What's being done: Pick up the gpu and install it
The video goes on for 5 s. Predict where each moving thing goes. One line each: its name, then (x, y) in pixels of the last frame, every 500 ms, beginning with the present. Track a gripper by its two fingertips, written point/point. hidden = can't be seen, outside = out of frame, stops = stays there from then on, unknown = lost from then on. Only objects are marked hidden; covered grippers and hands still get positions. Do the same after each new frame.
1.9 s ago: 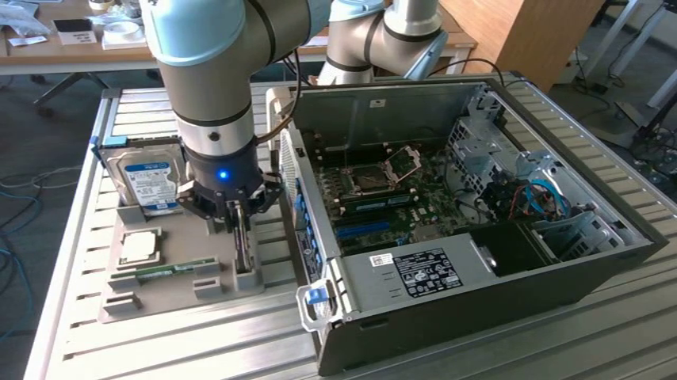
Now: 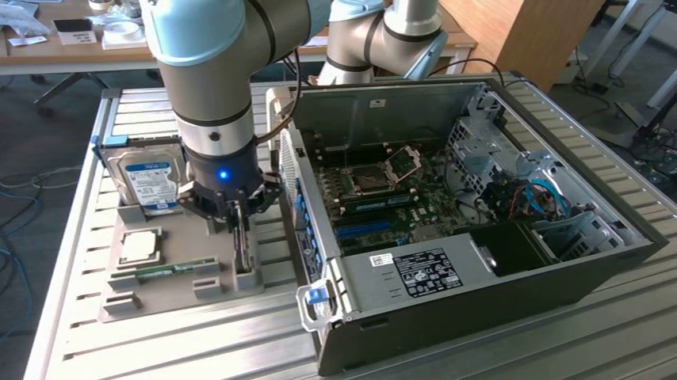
green graphics card with black cooler: (239, 228) (239, 227) (239, 226) (239, 225) (238, 222) (237, 216) (236, 211) (235, 203) (233, 191) (232, 182) (230, 171)
gripper: (246, 227)/(234, 228) (245, 227)/(234, 228) (245, 227)/(234, 228) (245, 225)/(234, 226) (244, 221)/(233, 223) (244, 215)/(232, 217) (243, 208)/(230, 210) (241, 201)/(229, 203) (240, 192)/(227, 194) (239, 182)/(225, 184) (237, 172)/(223, 174)

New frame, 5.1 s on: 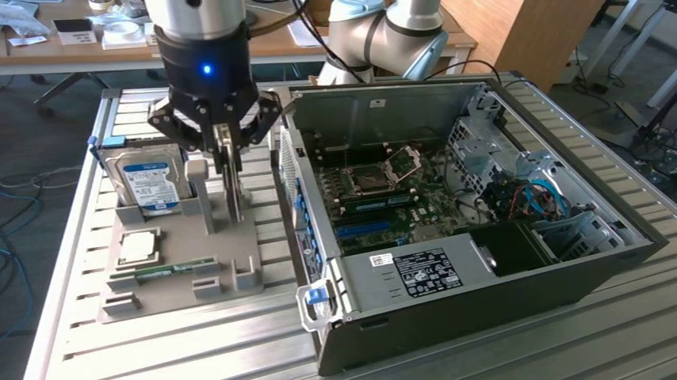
green graphics card with black cooler: (230, 169) (228, 160) (227, 153) (225, 148) (225, 143) (224, 139) (225, 137) (226, 134) (226, 132) (234, 129) (250, 128)
gripper: (237, 170)/(223, 171) (235, 160)/(221, 162) (234, 153)/(220, 154) (233, 146)/(218, 148) (233, 142)/(218, 144) (232, 136)/(217, 138) (231, 131)/(216, 133) (231, 131)/(216, 133) (233, 131)/(217, 133) (242, 130)/(227, 132) (259, 128)/(244, 130)

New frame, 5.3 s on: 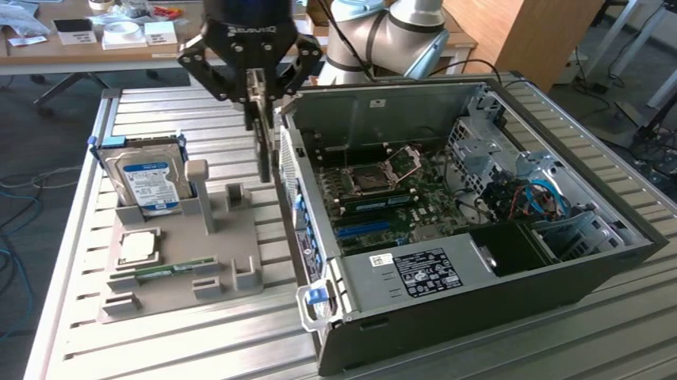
green graphics card with black cooler: (260, 127) (281, 125) (300, 124) (319, 123) (337, 121) (356, 120) (374, 119) (392, 117) (405, 115) (420, 113) (434, 112)
gripper: (269, 127)/(255, 129) (288, 125)/(273, 127) (307, 123)/(293, 125) (325, 121)/(312, 123) (343, 119)/(330, 121) (360, 117)/(347, 119) (377, 116)/(365, 117) (393, 114)/(381, 115) (409, 112)/(397, 113) (425, 110)/(413, 111) (440, 108)/(429, 110)

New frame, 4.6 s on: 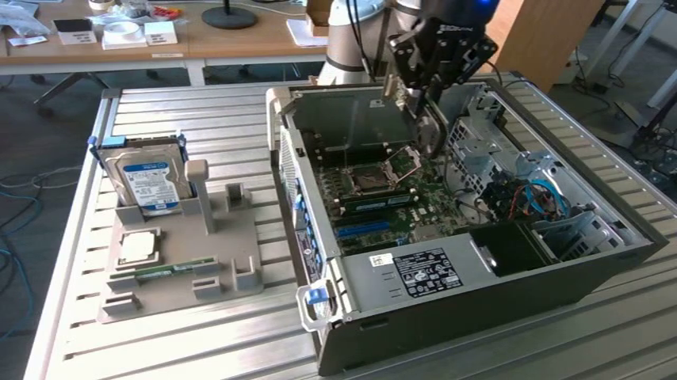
green graphics card with black cooler: (423, 113) (437, 112) (451, 110) (458, 109) (464, 108) (469, 107) (475, 107) (477, 108) (476, 110) (476, 113) (476, 115)
gripper: (428, 110)/(416, 111) (442, 108)/(431, 109) (457, 107)/(446, 108) (471, 105)/(461, 106) (478, 105)/(467, 106) (478, 105)/(468, 106) (486, 104)/(476, 105) (487, 104)/(477, 105) (486, 108)/(476, 109) (485, 113)/(475, 114) (486, 116)/(476, 117)

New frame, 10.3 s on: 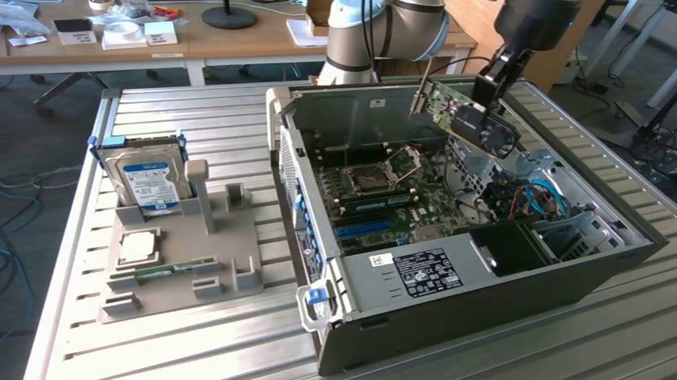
green graphics card with black cooler: (465, 118) (463, 119) (463, 120) (461, 121) (460, 122) (459, 123) (459, 125) (459, 126) stops

